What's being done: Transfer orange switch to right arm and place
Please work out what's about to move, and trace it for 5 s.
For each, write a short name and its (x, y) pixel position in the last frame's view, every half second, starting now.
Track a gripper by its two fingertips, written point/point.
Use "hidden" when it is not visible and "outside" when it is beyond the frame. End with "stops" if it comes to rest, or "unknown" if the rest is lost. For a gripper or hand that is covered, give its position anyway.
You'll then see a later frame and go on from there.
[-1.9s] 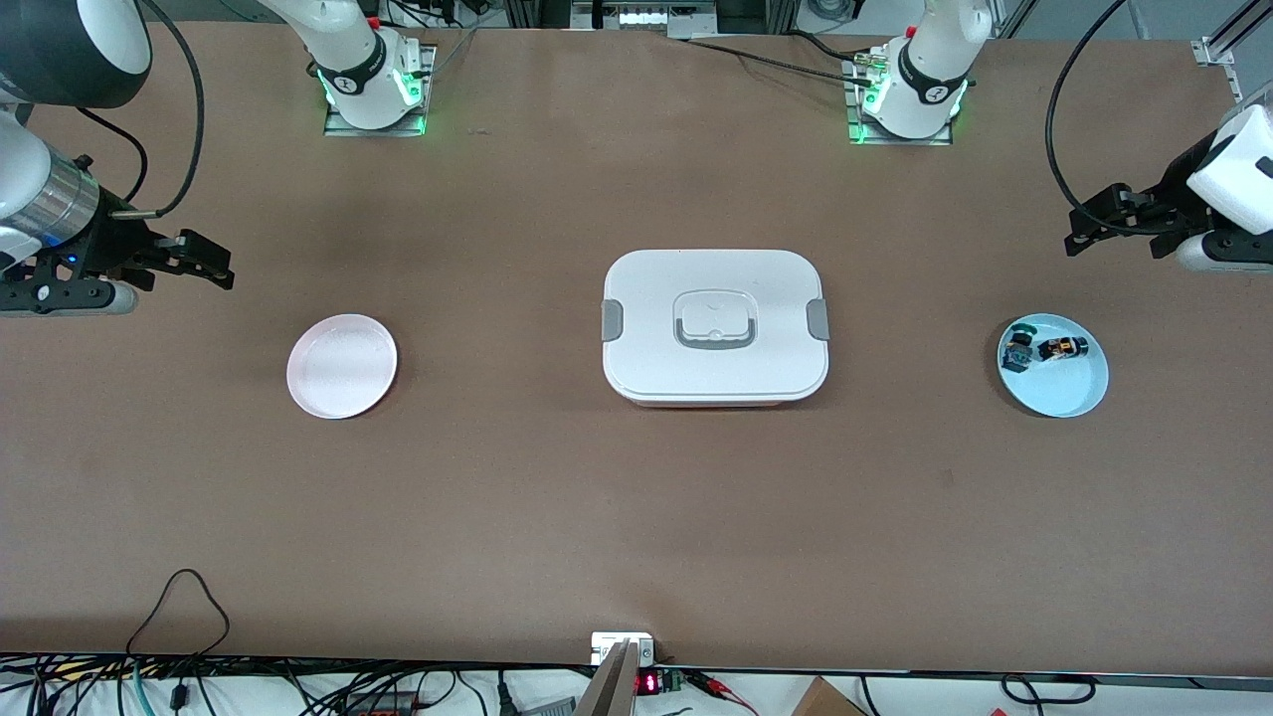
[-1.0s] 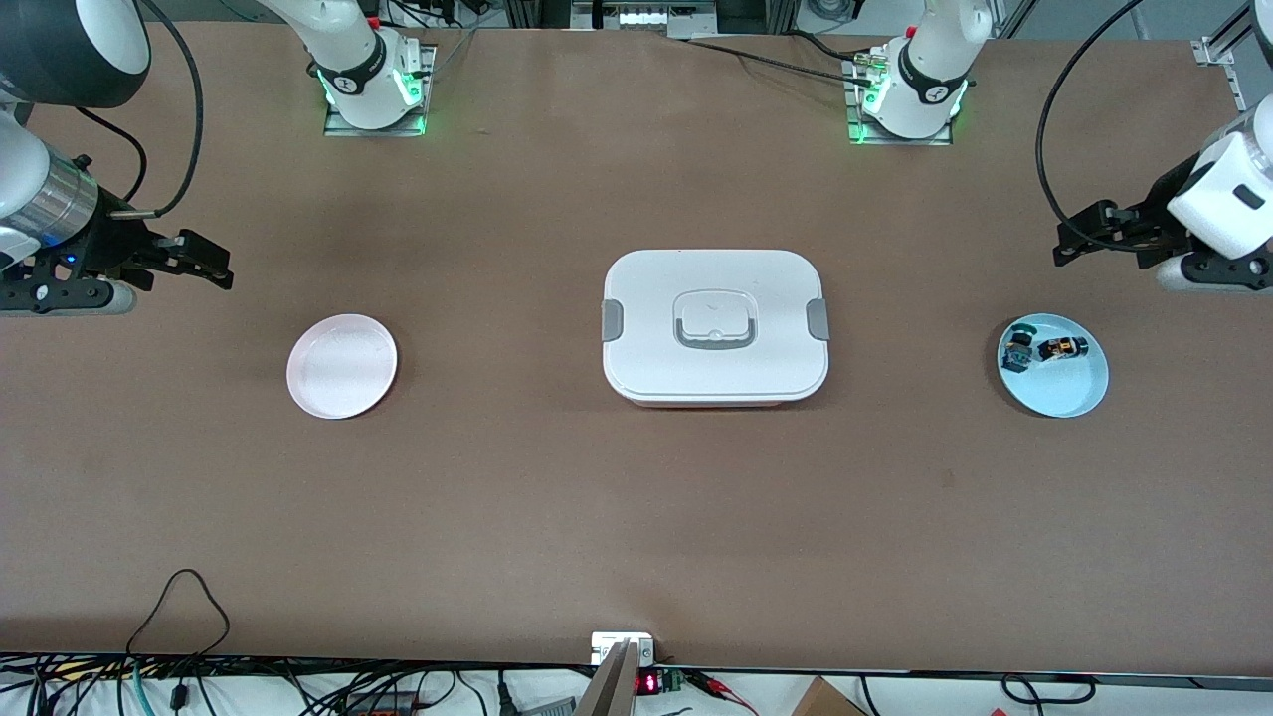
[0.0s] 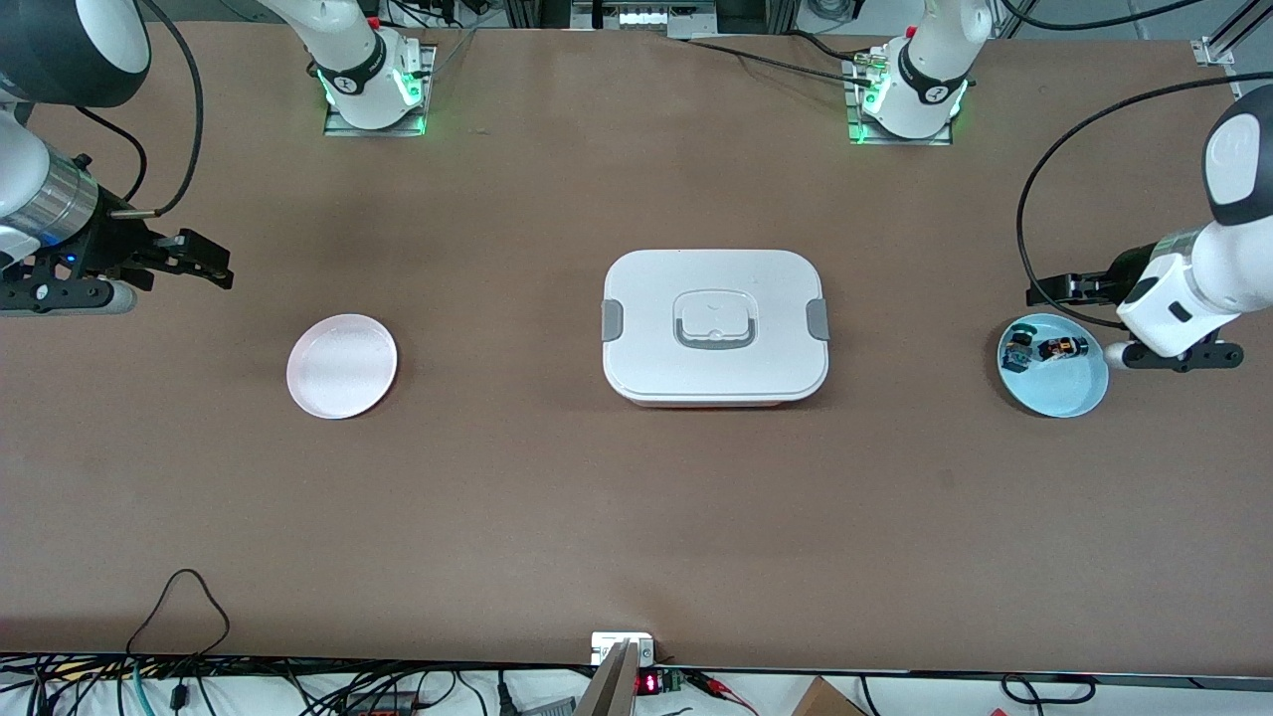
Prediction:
robot's left gripper: (1030, 298)/(1095, 298) (1049, 330)/(1108, 324) (1062, 346)/(1117, 341) (1066, 352)/(1123, 350) (1068, 354)/(1123, 354) (1052, 352)/(1106, 355) (1055, 342)/(1106, 345) (1049, 344)/(1100, 347) (1048, 347)/(1098, 349) stops

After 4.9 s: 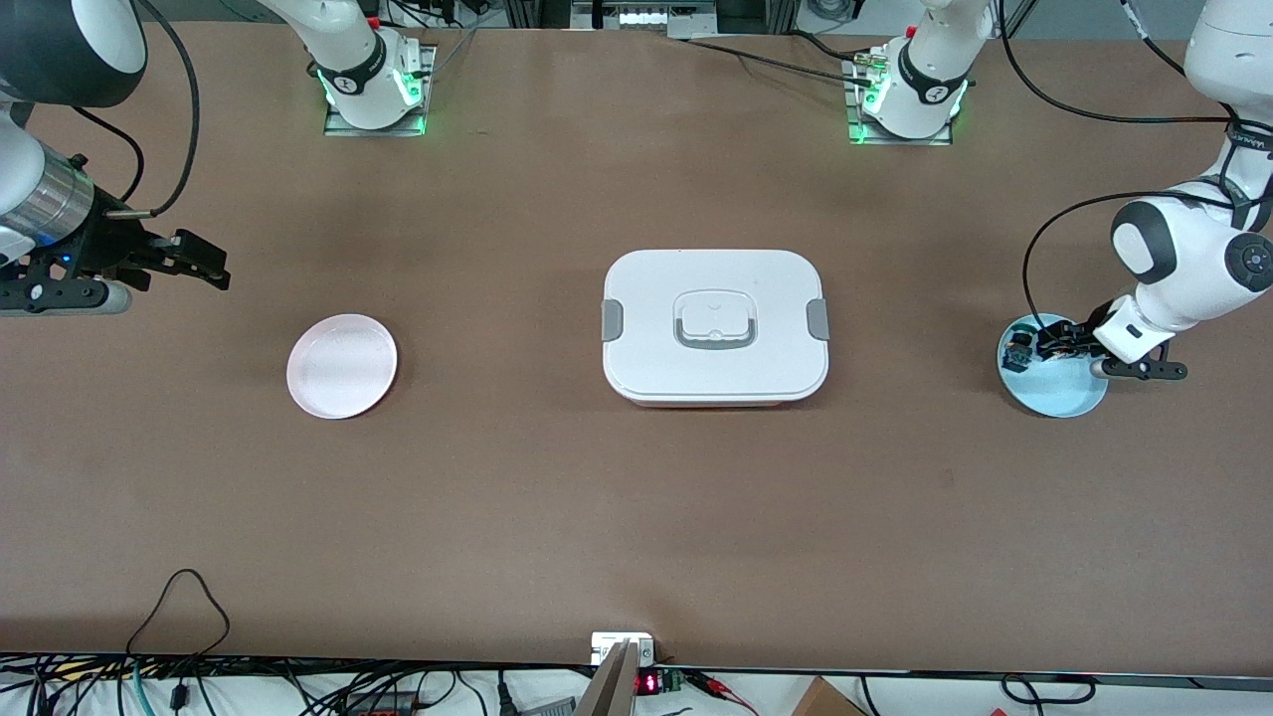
orange and black switch: (1062, 346) (1060, 346) (1060, 346) (1080, 343) (1096, 340) (1130, 324) (1104, 320) (1068, 324) (1011, 319) (928, 297) (847, 270)
robot's left gripper: (1041, 350)/(1090, 353) (1045, 352)/(1083, 356) (1044, 353)/(1082, 359) (1068, 348)/(1108, 356) (1083, 345)/(1125, 356) (1109, 322)/(1153, 336) (1089, 315)/(1131, 336) (1058, 314)/(1093, 347) (987, 301)/(1011, 347) (915, 273)/(925, 330) (838, 237)/(835, 298)
robot's right gripper: (150, 284)/(223, 283) (150, 285)/(222, 284) (149, 288)/(222, 286) (147, 290)/(221, 289) (148, 291)/(222, 289) (149, 291)/(222, 289) (149, 291)/(222, 289) (149, 291)/(222, 289) (149, 291)/(222, 289) (143, 295)/(217, 294) (119, 307)/(197, 305)

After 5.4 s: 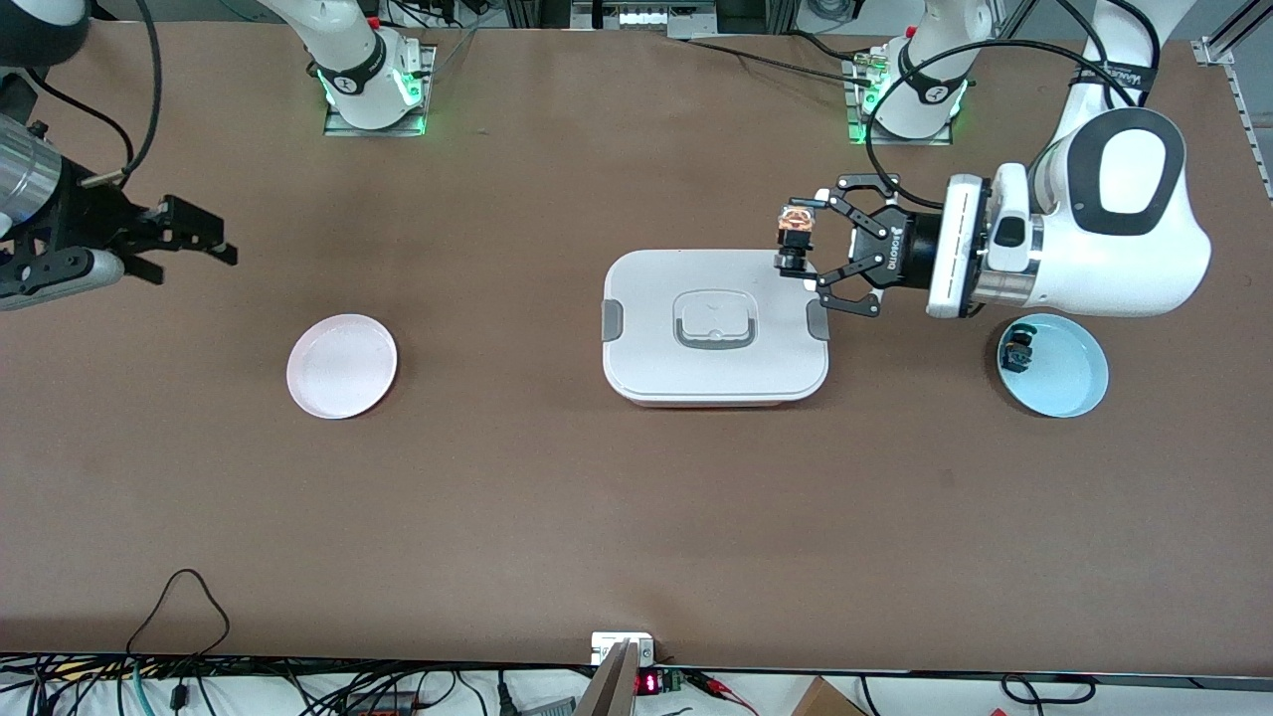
orange and black switch: (794, 241) (764, 234) (719, 226) (705, 219) (691, 211) (681, 206) (678, 206) stops
robot's left gripper: (788, 207)/(780, 268) (767, 207)/(756, 267) (716, 198)/(700, 254) (689, 181)/(671, 236) (684, 177)/(665, 233) stops
robot's right gripper: (168, 275)/(235, 258) (280, 251)/(302, 215) (360, 226)/(335, 188) (397, 248)/(354, 220) (506, 271)/(475, 251) (634, 249)/(626, 230) (670, 225)/(666, 208) (683, 219)/(684, 206) stops

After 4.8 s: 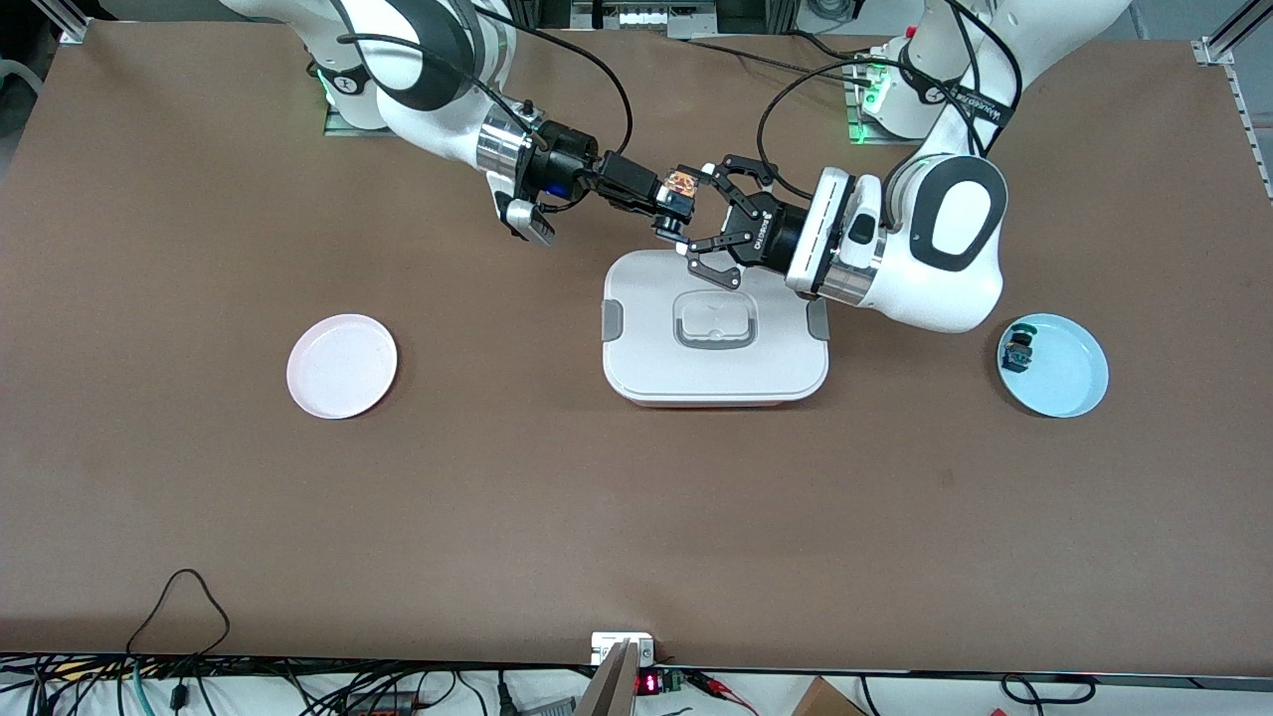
orange and black switch: (676, 205) (664, 209) (636, 225) (564, 245) (454, 244) (369, 226) (323, 244) (246, 277) (221, 278) (202, 281) (262, 310)
robot's left gripper: (676, 174)/(657, 229) (684, 171)/(661, 246) (685, 173)/(662, 248) (720, 210)/(704, 286) (764, 245)/(755, 321) (847, 281)/(850, 357) (890, 288)/(890, 356) (913, 279)/(916, 342) (964, 286)/(989, 337) (1002, 287)/(1053, 315) (1025, 285)/(1093, 299)
robot's right gripper: (692, 215)/(693, 208) (684, 223)/(683, 215) (667, 236)/(667, 228) (589, 263)/(586, 254) (484, 255)/(479, 246) (399, 232)/(391, 221) (337, 252)/(344, 243) (232, 292)/(252, 288) (176, 278)/(202, 275) (205, 295)/(229, 293) (259, 319)/(280, 317)

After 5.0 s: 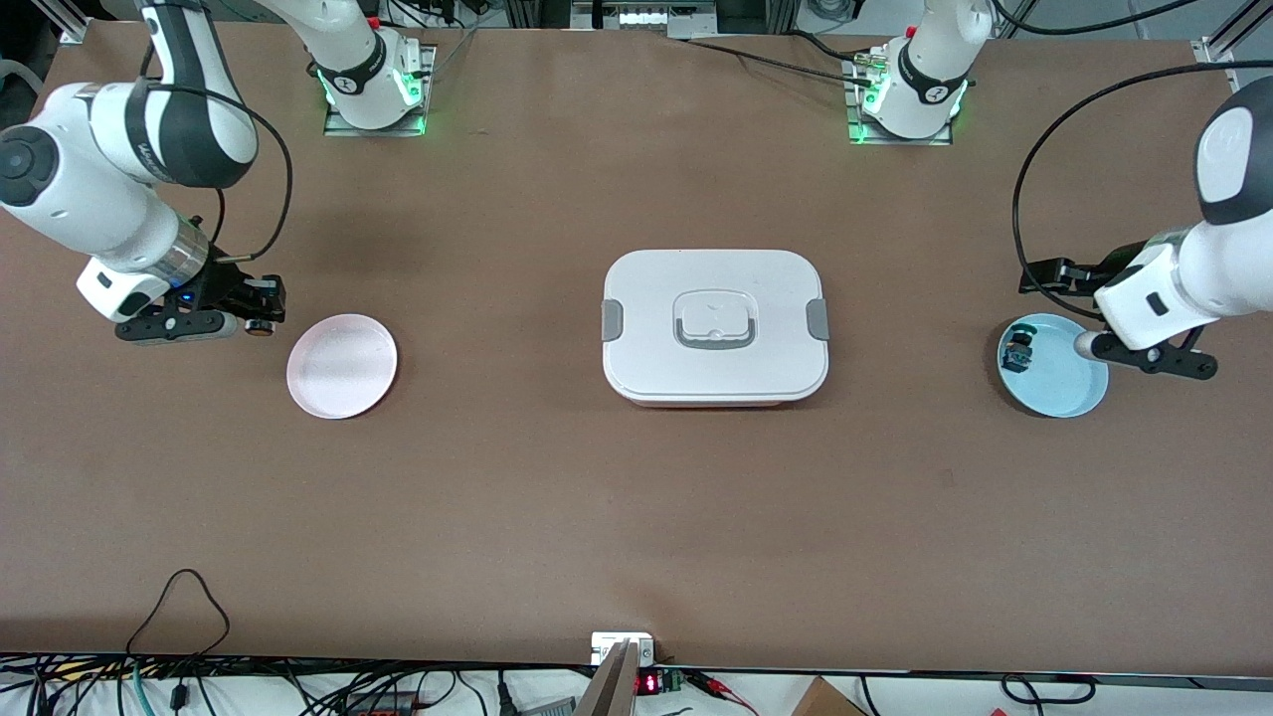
orange and black switch: (261, 308) (291, 336) (315, 356) (323, 361) (331, 364) stops
robot's left gripper: (1024, 286)/(1092, 300) (1003, 274)/(1075, 279) (1023, 297)/(1096, 299) (1041, 310)/(1116, 310) (1053, 289)/(1129, 291) (1054, 270)/(1131, 273) (1069, 273)/(1146, 274) (1068, 271)/(1145, 272) (1066, 270)/(1144, 271) (1050, 248)/(1126, 249) (1058, 233)/(1135, 235)
robot's right gripper: (258, 319)/(279, 317) (288, 345)/(308, 343) (310, 366)/(328, 363) (317, 374)/(335, 371) (322, 374)/(340, 372) (317, 377)/(348, 373) (292, 377)/(343, 368) (231, 337)/(287, 324) (144, 280)/(210, 263) (101, 248)/(176, 231) (118, 236)/(194, 222)

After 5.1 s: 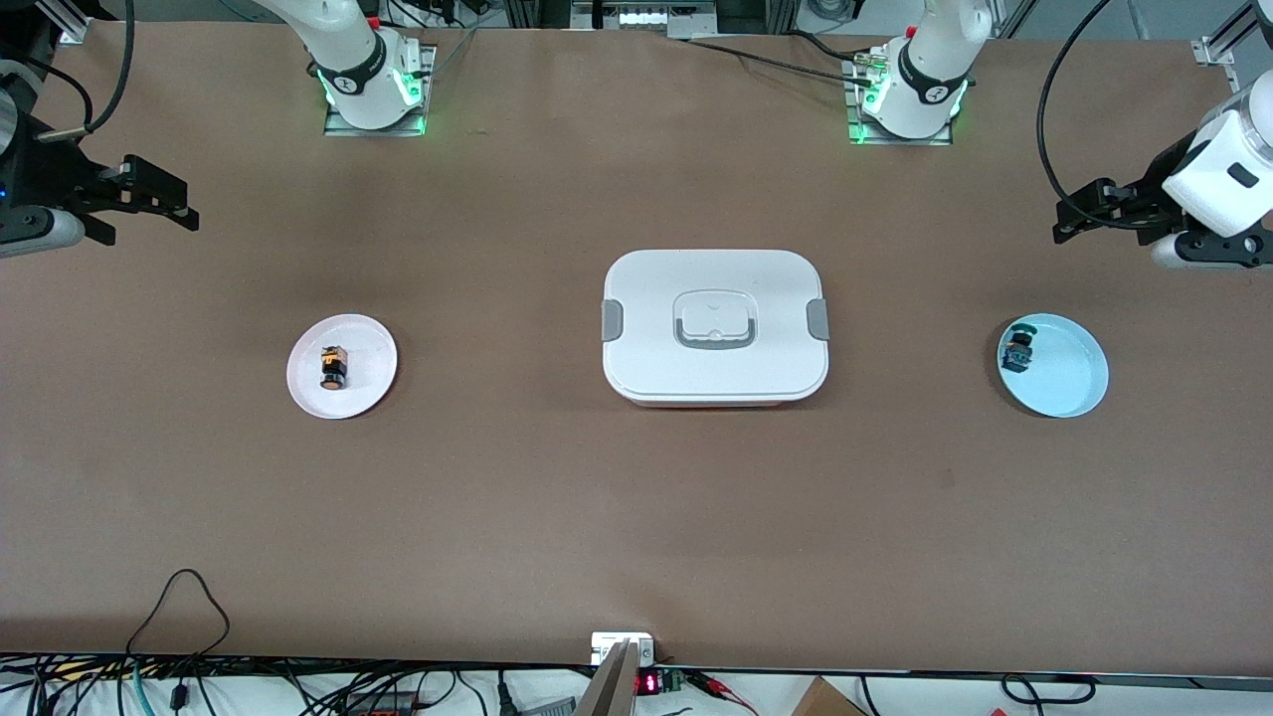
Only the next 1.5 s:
robot's right gripper: (117, 237)/(193, 224) (119, 259)/(195, 250) stops

